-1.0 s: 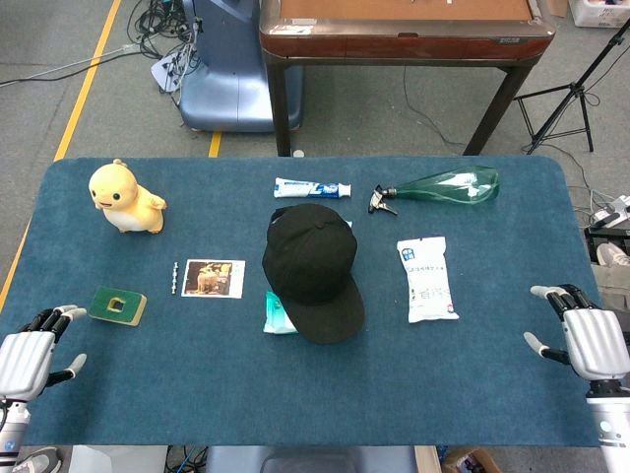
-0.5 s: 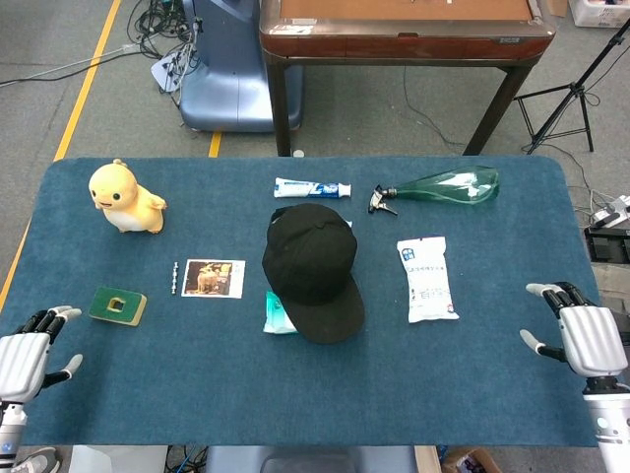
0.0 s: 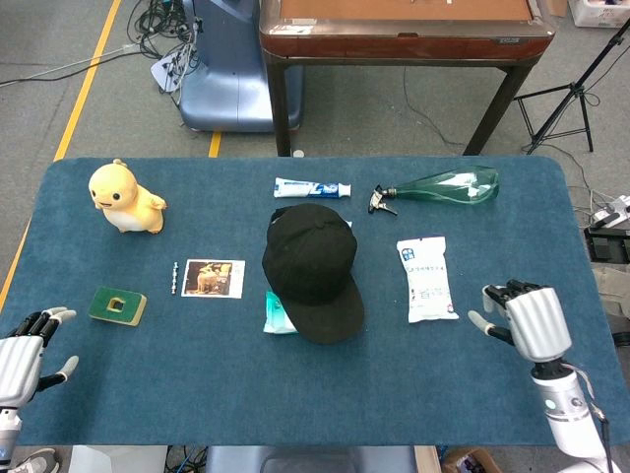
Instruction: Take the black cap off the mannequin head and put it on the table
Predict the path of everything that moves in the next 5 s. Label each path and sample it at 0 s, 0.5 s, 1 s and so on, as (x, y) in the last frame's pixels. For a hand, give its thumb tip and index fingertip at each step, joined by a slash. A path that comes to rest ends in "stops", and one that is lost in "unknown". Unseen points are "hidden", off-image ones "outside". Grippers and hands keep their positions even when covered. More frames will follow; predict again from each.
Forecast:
black baseball cap: (313, 272) (313, 272) (313, 272) (313, 272) (313, 272) (308, 267) (306, 265) (304, 261) (306, 255) (306, 248) (309, 234)
right robot hand: (471, 313)/(485, 294) (414, 319)/(423, 302) (381, 327)/(386, 309) (363, 330)/(366, 311) (354, 329)/(349, 305) (352, 321)/(347, 291) (351, 315)/(343, 279) (346, 306)/(337, 274) (348, 300)/(341, 266) (348, 293)/(342, 260) (348, 279)/(348, 247)

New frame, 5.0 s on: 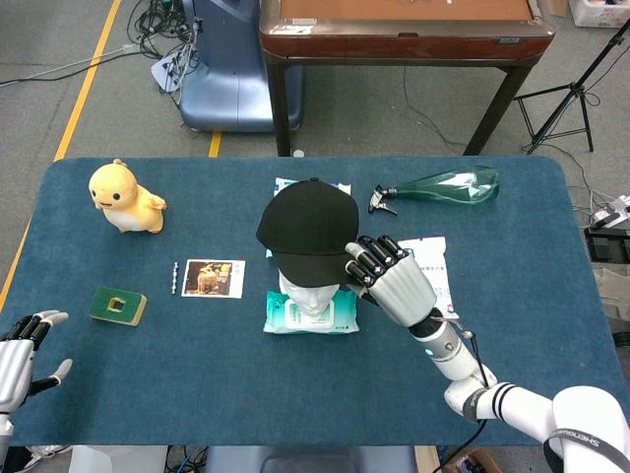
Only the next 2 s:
black baseball cap: (309, 234) (345, 188) (453, 208) (445, 252) (437, 276)
right robot hand: (348, 279)/(348, 247) (376, 242)/(380, 210) (453, 247)/(459, 237) (441, 296)/(437, 269) (422, 339)/(408, 300)

